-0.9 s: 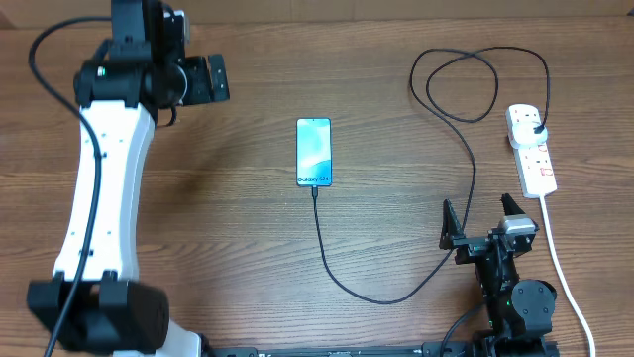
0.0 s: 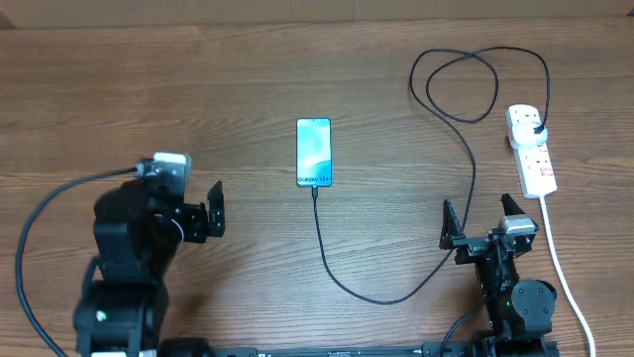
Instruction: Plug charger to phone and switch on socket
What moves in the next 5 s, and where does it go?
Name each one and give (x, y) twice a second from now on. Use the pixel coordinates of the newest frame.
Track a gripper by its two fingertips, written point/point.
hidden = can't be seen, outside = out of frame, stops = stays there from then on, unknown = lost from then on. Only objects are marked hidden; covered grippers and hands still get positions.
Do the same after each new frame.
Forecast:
robot's left gripper: (161, 177)/(220, 184) (162, 188)/(222, 197) (155, 205)/(212, 205) (157, 211)/(211, 207) (152, 212)/(208, 207) stops

